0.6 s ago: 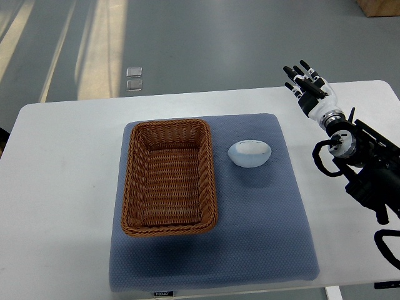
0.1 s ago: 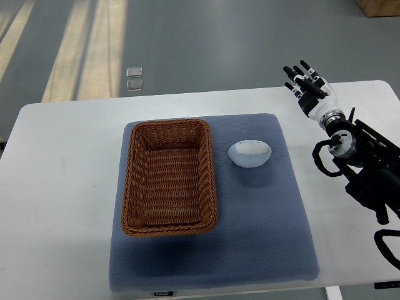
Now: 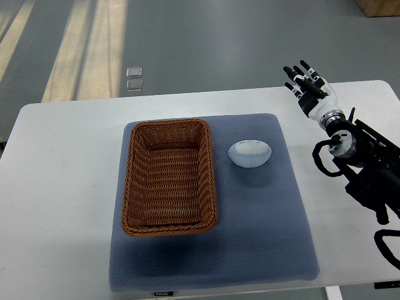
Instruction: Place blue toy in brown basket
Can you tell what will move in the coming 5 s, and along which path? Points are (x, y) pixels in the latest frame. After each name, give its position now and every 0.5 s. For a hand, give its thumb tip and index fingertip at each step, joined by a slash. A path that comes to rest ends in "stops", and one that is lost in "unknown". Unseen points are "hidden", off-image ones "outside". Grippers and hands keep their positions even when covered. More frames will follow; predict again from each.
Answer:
light blue plush toy: (249, 154) (249, 154) (249, 154) (249, 154) (249, 154) (249, 154) (250, 154) (250, 154) (243, 151) (208, 136) (176, 136)
five-fingered robot hand: (285, 68)/(301, 61) (283, 64)/(299, 56) (281, 59)/(298, 51) (252, 62)/(260, 27) (237, 124)/(215, 85) (257, 164)/(229, 134) (254, 162)/(232, 137) (251, 159)/(234, 140) (242, 154)/(229, 139) (208, 140)/(195, 122) (177, 140)/(163, 121)

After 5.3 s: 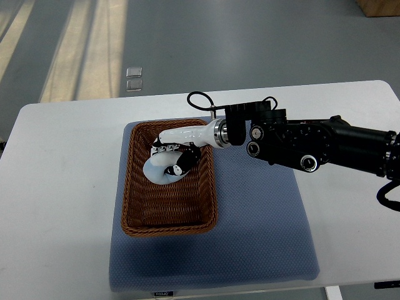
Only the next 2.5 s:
light blue plush toy: (166, 168) (163, 187) (160, 205) (159, 203) stops
five-fingered robot hand: (166, 171)/(152, 154) (167, 162)/(147, 134) (168, 153)/(142, 114) (211, 81)/(212, 41) (269, 57)/(284, 35) (291, 56)/(309, 43)

